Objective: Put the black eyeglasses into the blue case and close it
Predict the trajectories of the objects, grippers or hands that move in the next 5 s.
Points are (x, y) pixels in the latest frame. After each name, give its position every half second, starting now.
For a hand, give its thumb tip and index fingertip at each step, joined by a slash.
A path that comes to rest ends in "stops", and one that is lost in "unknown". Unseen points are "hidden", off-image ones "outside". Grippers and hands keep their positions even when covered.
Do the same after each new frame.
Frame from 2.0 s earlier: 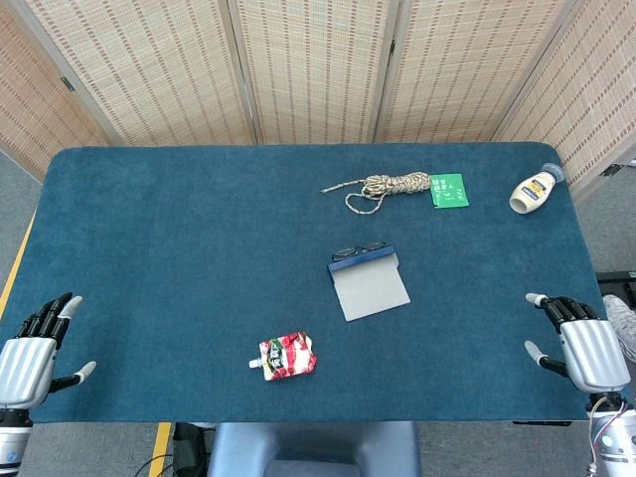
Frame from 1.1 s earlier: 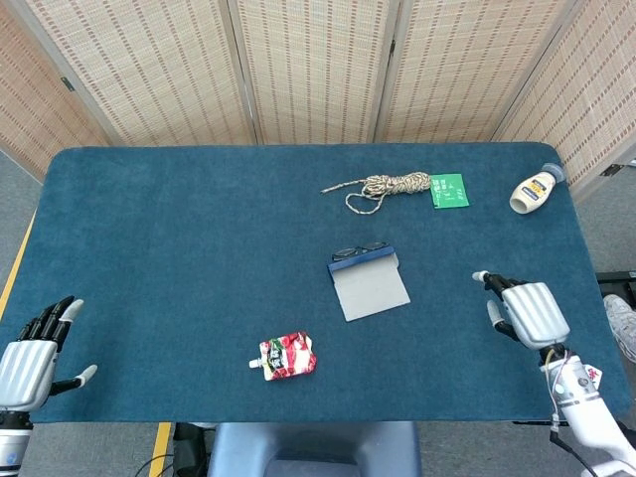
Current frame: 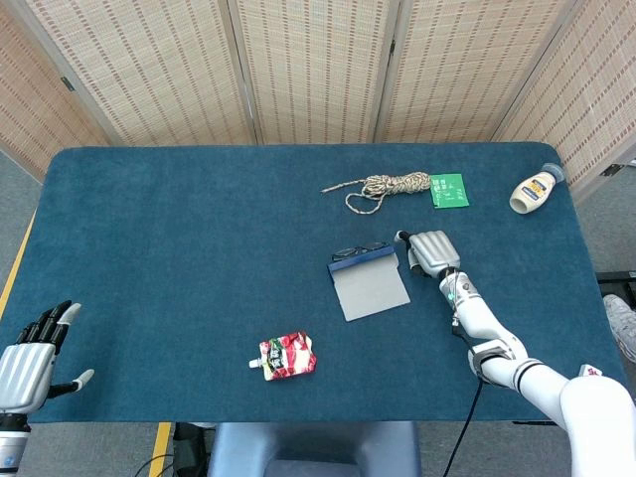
black eyeglasses: (360, 250) (344, 256) (340, 265) (340, 265) (340, 265) (340, 265) (349, 261) stops
blue glasses case: (369, 283) (357, 293) (344, 313) stops
left robot hand: (92, 371)/(79, 305) (90, 375)/(78, 308) (92, 376)/(79, 309) (97, 376)/(85, 310) (85, 382)/(72, 315) (84, 384)/(70, 316) stops
right robot hand: (409, 254)/(396, 237) (381, 263)/(367, 247) (379, 282)/(363, 268) (382, 275)/(364, 236) (348, 270)/(336, 237) (338, 270)/(329, 237) (349, 263)/(341, 231) (345, 264)/(337, 236) (348, 265)/(341, 243) stops

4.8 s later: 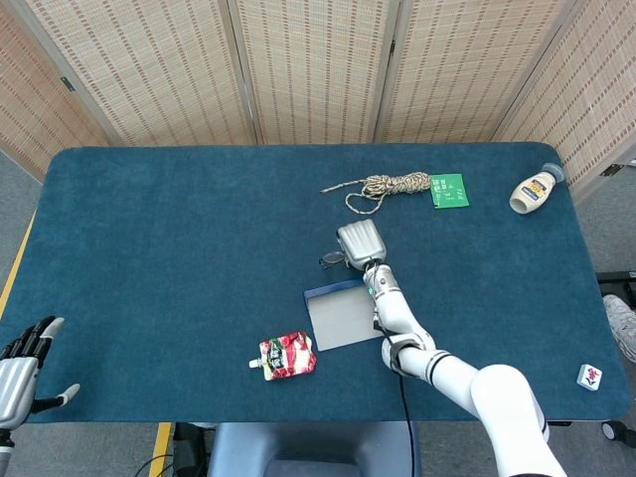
black eyeglasses: (347, 255) (352, 266) (348, 289) (346, 306) (347, 310) (344, 313) (343, 313) (340, 307) (337, 301) (341, 296) (344, 294)
right robot hand: (347, 261)/(340, 241) (355, 270)/(345, 249) (353, 295)/(339, 271) (352, 315)/(331, 282) (351, 315)/(319, 264) (350, 315)/(315, 259) (354, 318)/(319, 262) (349, 309)/(317, 255) (342, 302)/(310, 248) (343, 296)/(312, 242) (351, 302)/(320, 246)

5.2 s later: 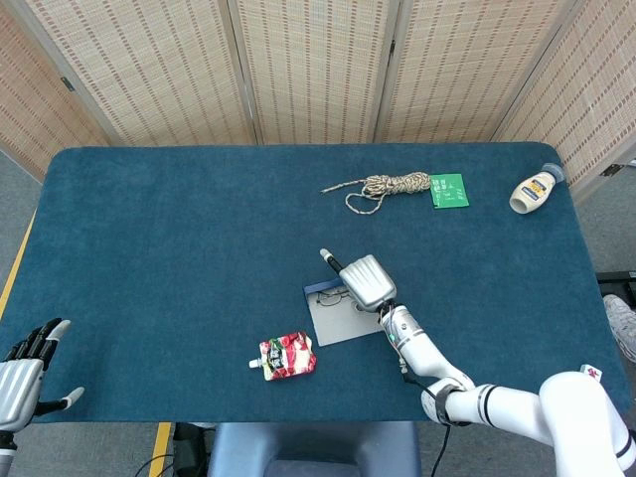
black eyeglasses: (344, 294) (344, 294) (344, 294) (343, 293) (338, 288) (332, 284) (332, 284) (343, 301) hidden hidden hidden
blue glasses case: (344, 308) (344, 308) (344, 308) (343, 307) (339, 300) (333, 290) (333, 289) (343, 303) (353, 319) stops
right robot hand: (356, 307)/(323, 251) (373, 332)/(351, 291) (376, 335)/(353, 294) (375, 335)/(352, 294) (364, 326)/(344, 291) (344, 313)/(331, 290) (344, 311)/(334, 295) (359, 313)/(349, 298) (358, 312)/(346, 297) (348, 312)/(331, 291) (347, 311)/(321, 279)

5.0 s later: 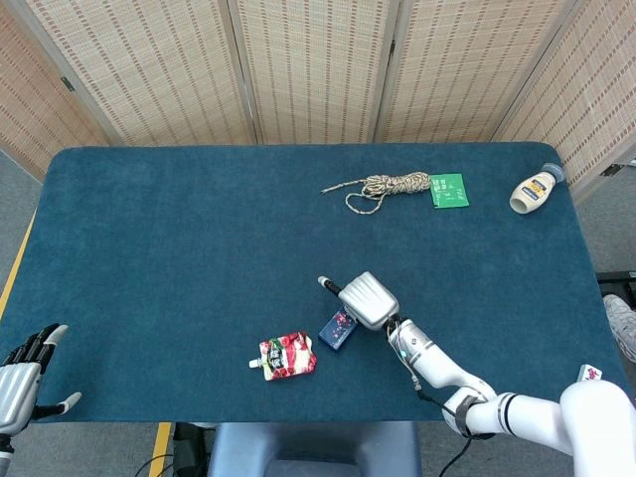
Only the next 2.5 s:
blue glasses case: (351, 319) (351, 319) (350, 310) (350, 289) stops
left robot hand: (79, 394)/(67, 326) (81, 395)/(68, 326) (81, 396)/(68, 328) (85, 391)/(73, 324) (89, 375)/(73, 309) (93, 358)/(68, 294)
right robot hand: (347, 311)/(321, 279) (365, 329)/(329, 290) (362, 317)/(336, 286) (374, 299)/(347, 247) (432, 292)/(419, 242) (510, 323)/(509, 273)

